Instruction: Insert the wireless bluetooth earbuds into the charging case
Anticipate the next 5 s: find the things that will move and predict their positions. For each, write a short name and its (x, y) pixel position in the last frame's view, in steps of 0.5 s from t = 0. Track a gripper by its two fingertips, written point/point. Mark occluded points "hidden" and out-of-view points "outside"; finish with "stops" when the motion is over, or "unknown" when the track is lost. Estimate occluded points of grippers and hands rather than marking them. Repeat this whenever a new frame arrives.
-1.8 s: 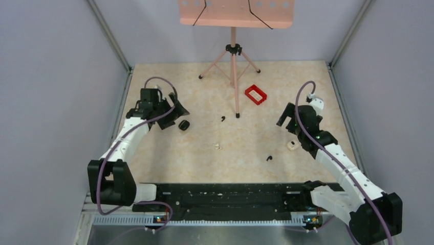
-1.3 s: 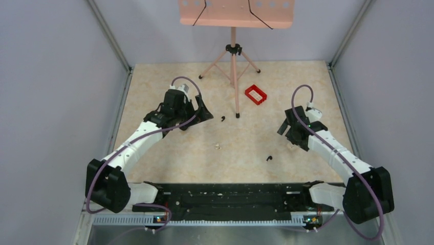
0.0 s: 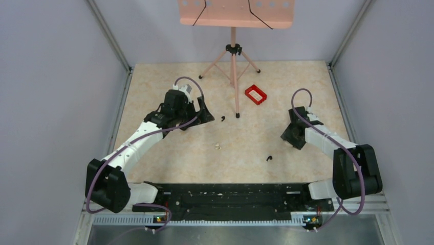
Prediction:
robot's left gripper: (197, 123)/(213, 118) (208, 126)/(222, 120) (225, 133)/(235, 127) (235, 132)/(242, 128) (237, 131)/(243, 126) (242, 134)/(246, 131) (244, 135)/(245, 135) (242, 132)/(243, 132) stops
robot's right gripper: (285, 140)/(294, 146) (270, 135)/(277, 137) (249, 137)/(256, 136) (245, 135)/(251, 134) (243, 137)/(249, 135) (242, 138)/(248, 136) (238, 140)/(252, 136) (253, 132)/(263, 131) (249, 133)/(258, 133) (251, 132)/(261, 132) (255, 132)/(265, 134)

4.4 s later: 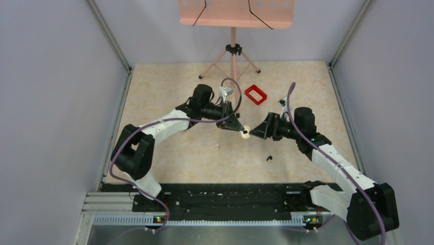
white charging case: (245, 133) (246, 133) (246, 132) (246, 130) (247, 128) (247, 127) (247, 127) (247, 127) (247, 126) (251, 121) (254, 120)
robot's left gripper: (243, 130)/(244, 129) (243, 129)/(244, 129) (241, 131)/(242, 131) (242, 129)/(242, 129) (243, 125)/(243, 126) (243, 124)/(243, 124) (243, 124)/(243, 124) (243, 124)/(243, 124) (243, 124)/(243, 124) (240, 121)/(241, 122) (219, 118)/(231, 112)
robot's right gripper: (250, 132)/(260, 133) (254, 133)/(265, 135) (260, 127)/(264, 126) (262, 130)/(259, 125) (254, 132)/(249, 131) (253, 127)/(248, 126) (252, 126)/(249, 125) (252, 126)/(251, 125) (252, 126)/(251, 126) (253, 126)/(252, 126) (259, 120)/(261, 121)

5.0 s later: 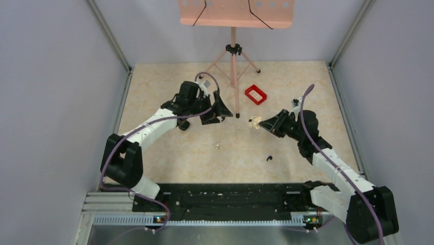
white charging case: (254, 122) (257, 129) (258, 133) (260, 138) (261, 146) (261, 146) hidden (250, 138) (245, 136) (243, 134) (242, 133)
robot's left gripper: (220, 121)/(232, 114) (234, 130)/(247, 126) (241, 128)/(256, 128) (237, 132)/(252, 132) (235, 140)/(250, 140) (236, 142)/(251, 142) (228, 133)/(243, 132) (228, 140)/(242, 136) (235, 136)/(243, 129) (241, 134)/(245, 131) (241, 135)/(243, 134)
robot's right gripper: (259, 123)/(261, 124) (262, 133)/(263, 134) (262, 135)/(263, 136) (267, 144)/(268, 145) (266, 143)/(270, 146) (258, 145)/(267, 147) (254, 148)/(262, 147) (251, 143)/(258, 142) (242, 137)/(249, 136) stops

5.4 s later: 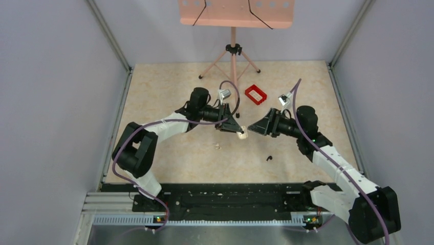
robot's left gripper: (241, 131)/(242, 130) (242, 127)/(243, 126) (242, 128)/(242, 127) (239, 128)/(238, 128) (239, 122)/(238, 123) (238, 122)/(237, 123) (238, 123)/(236, 124) (236, 124)/(234, 125) stops
robot's right gripper: (248, 127)/(255, 128) (247, 129)/(253, 130) (256, 129)/(260, 132) (259, 128)/(256, 130) (255, 125)/(249, 124) (251, 127)/(244, 124) (243, 132)/(236, 129) (242, 129)/(236, 125) (243, 129)/(238, 125) stops

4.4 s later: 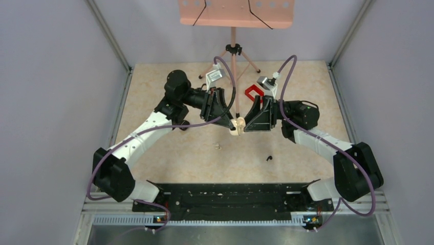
white charging case: (237, 127) (237, 127) (237, 126) (241, 124) (250, 125) (260, 133) (264, 139) stops
robot's left gripper: (235, 124)/(234, 125) (235, 124)/(233, 126) (235, 124)/(233, 125) (230, 110)/(228, 114) (208, 108)/(221, 105) (207, 121)/(223, 120) (213, 116)/(224, 116) (220, 117)/(227, 117) (209, 127)/(223, 128) (211, 145)/(219, 147) (211, 145)/(215, 146)
robot's right gripper: (243, 129)/(238, 126) (242, 127)/(239, 125) (241, 126)/(239, 125) (245, 123)/(243, 122) (251, 118)/(252, 119) (264, 134)/(267, 135) (266, 138)/(269, 140) stops

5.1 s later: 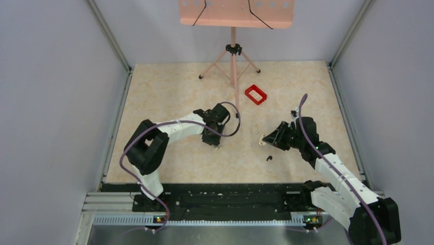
white charging case: (262, 140) (262, 140) (262, 140) (261, 140) (261, 141) (261, 141) (254, 141) (251, 141) (250, 142) (251, 140) (252, 132)
white earbud: (217, 145) (217, 145) (218, 144) (218, 143) (219, 143) (220, 141) (235, 131) (244, 126) (244, 128) (246, 127) (249, 123)
robot's left gripper: (212, 145)/(216, 146) (214, 143)/(218, 144) (215, 140)/(221, 142) (217, 137)/(222, 139) (218, 139)/(222, 141) (219, 140)/(222, 140) (235, 121)/(237, 121) (243, 124)/(244, 124) (242, 131)/(243, 131) (244, 119)/(246, 119) (247, 115)/(248, 114)
robot's right gripper: (264, 139)/(267, 140) (264, 139)/(266, 141) (263, 139)/(266, 141) (263, 139)/(266, 141) (263, 139)/(266, 141) (263, 139)/(266, 141) (258, 137)/(261, 138) (252, 143)/(253, 143) (251, 145)/(252, 146) (254, 135)/(256, 136) (257, 127)/(258, 129)

